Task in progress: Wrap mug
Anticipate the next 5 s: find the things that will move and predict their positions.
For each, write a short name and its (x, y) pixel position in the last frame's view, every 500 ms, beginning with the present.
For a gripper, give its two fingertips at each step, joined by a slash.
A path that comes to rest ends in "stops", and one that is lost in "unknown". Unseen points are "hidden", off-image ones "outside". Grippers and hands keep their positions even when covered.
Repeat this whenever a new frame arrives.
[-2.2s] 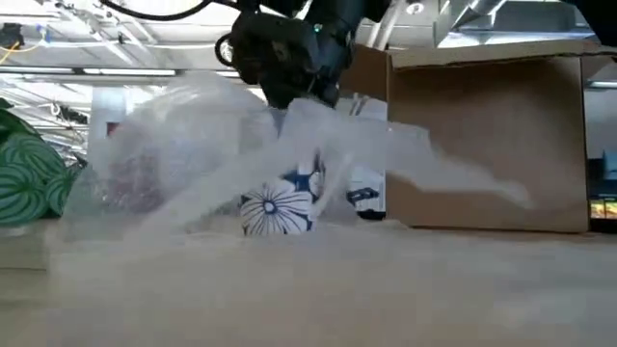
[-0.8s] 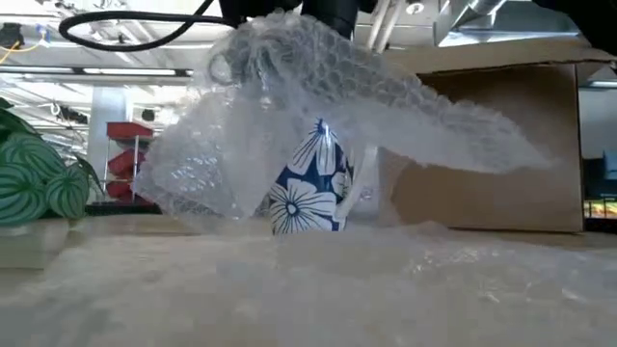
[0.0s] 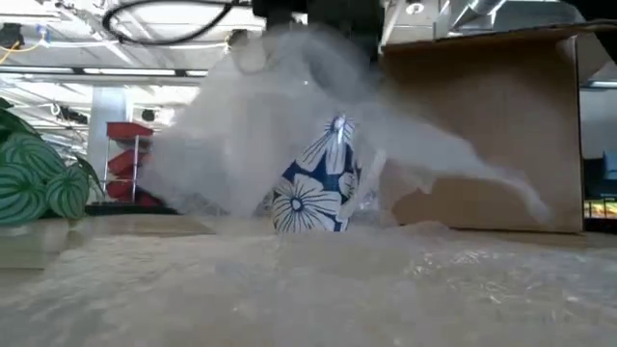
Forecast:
blue floral mug: (312, 175) (308, 174) (308, 174) (307, 174) (306, 174) (303, 174) (289, 173) (269, 173) (249, 173) (229, 175) (221, 175)
bubble wrap sheet: (308, 194) (301, 190) (304, 186) (301, 212) (295, 205) (290, 200) (278, 198) (258, 196) (239, 194) (228, 187) (222, 187)
open cardboard box: (480, 136) (478, 136) (478, 136) (477, 136) (474, 136) (471, 136) (469, 136) stops
right gripper: (310, 140)/(322, 140) (304, 140)/(315, 140) (307, 90)/(318, 90) (299, 141)/(310, 141) (300, 145)/(312, 145) (290, 154)/(302, 154) (272, 152)/(284, 152) (254, 140)/(265, 141) (235, 128)/(247, 130) (236, 107)/(247, 108) (246, 98)/(257, 98)

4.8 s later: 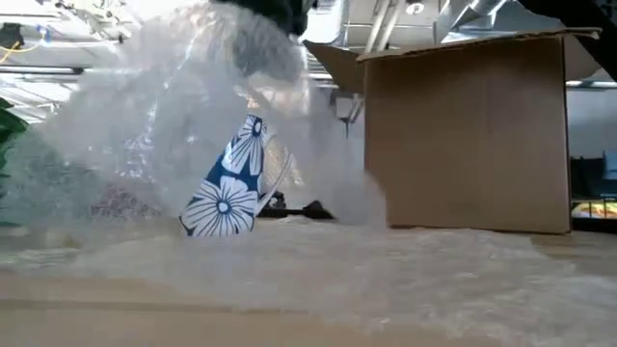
blue floral mug: (221, 175) (221, 175) (222, 173) (209, 175) (197, 176) (199, 176) stops
bubble wrap sheet: (222, 186) (222, 188) (220, 200) (209, 207) (198, 214) (185, 200) (189, 202) (189, 199) (186, 196) stops
open cardboard box: (467, 135) (463, 135) (455, 135) (454, 135) (452, 135) (454, 133) stops
right gripper: (241, 89)/(253, 89) (253, 111)/(264, 111) (225, 154)/(236, 154) (200, 137)/(213, 140) (175, 120)/(189, 125) (185, 94)/(199, 102) (196, 114)/(219, 120) (203, 116)/(229, 116) (210, 82)/(252, 85) (201, 61)/(268, 74) (180, 54)/(253, 82)

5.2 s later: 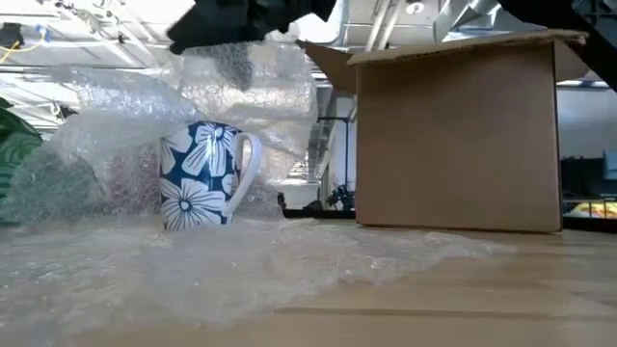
blue floral mug: (202, 176) (209, 176) (223, 173) (214, 176) (214, 176) (214, 176) (214, 176) (213, 174) (208, 153) (196, 135) (182, 149)
bubble wrap sheet: (183, 196) (195, 200) (212, 200) (203, 200) (208, 201) (209, 200) (205, 195) (210, 198) (214, 195) (210, 189) (204, 191)
right gripper: (172, 50)/(241, 85) (204, 118)/(264, 135) (212, 128)/(244, 136) (205, 113)/(271, 122) (202, 125)/(262, 133) (208, 111)/(265, 120) (213, 105)/(276, 111) (217, 133)/(252, 135) (221, 109)/(236, 112) (216, 72)/(242, 76) (207, 59)/(258, 63)

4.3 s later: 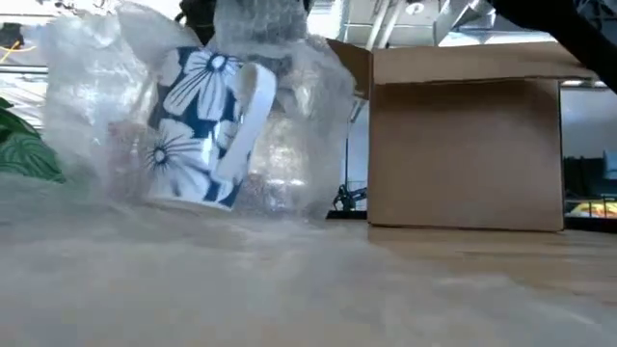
blue floral mug: (202, 129) (188, 144) (174, 158) (169, 164) (169, 164) (169, 164) (169, 164) (169, 164) (170, 164) (174, 165) (178, 165)
bubble wrap sheet: (212, 188) (206, 190) (200, 192) (198, 193) (198, 193) (198, 193) (198, 193) (200, 191) (204, 179) (186, 159) (168, 139)
right gripper: (220, 77)/(235, 81) (211, 64)/(252, 68) (201, 51)/(268, 55) outside outside outside outside (464, 259)/(481, 280) (511, 228)/(547, 323) (414, 162)/(441, 225) (317, 97)/(334, 127)

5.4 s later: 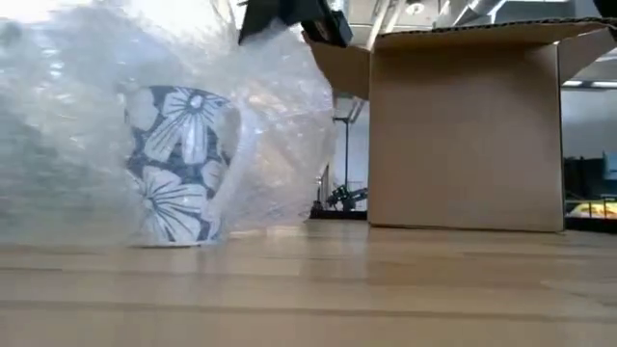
blue floral mug: (181, 166) (190, 167) (190, 167) (190, 167) (190, 167) (190, 167) (191, 167) (193, 168) (194, 168) (194, 168) (200, 168)
bubble wrap sheet: (154, 123) (160, 125) (160, 125) (160, 125) (161, 126) (162, 132) (162, 141) (162, 150) (161, 154) (155, 147) (152, 139)
right gripper: (239, 44)/(249, 48) (246, 58)/(255, 60) (247, 57)/(257, 59) (248, 56)/(258, 58) (256, 55)/(265, 57) (265, 60)/(275, 62) (281, 73)/(292, 74) (301, 90)/(315, 89) (251, 67)/(252, 52) (195, 72)/(195, 61) (208, 108)/(222, 112)
left gripper: outside outside outside outside outside (96, 29)/(109, 27) (72, 46)/(86, 44) (32, 74)/(46, 72) (14, 87)/(30, 84) (11, 55)/(24, 52) outside

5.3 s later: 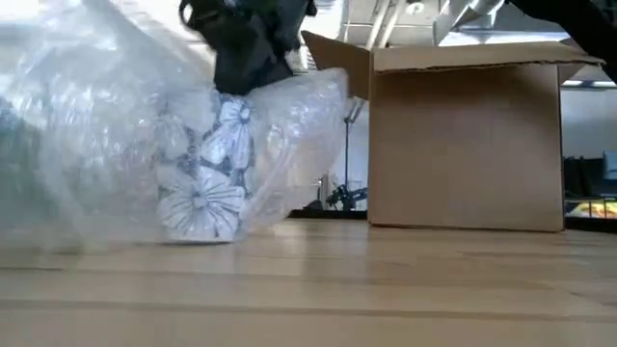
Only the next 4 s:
blue floral mug: (205, 168) (207, 169) (209, 169) (212, 169) (216, 170) (230, 170) (228, 171) (227, 169) (238, 169)
bubble wrap sheet: (154, 137) (154, 135) (150, 135) (152, 137) (156, 139) (164, 141) (164, 143) (168, 147) (170, 142)
right gripper: (220, 108)/(233, 112) (199, 79)/(212, 83) (229, 114)/(243, 116) (209, 58)/(217, 62) (228, 103)/(242, 105) (241, 118)/(255, 118) (201, 1)/(209, 4) (229, 118)/(243, 120) (234, 60)/(244, 64)

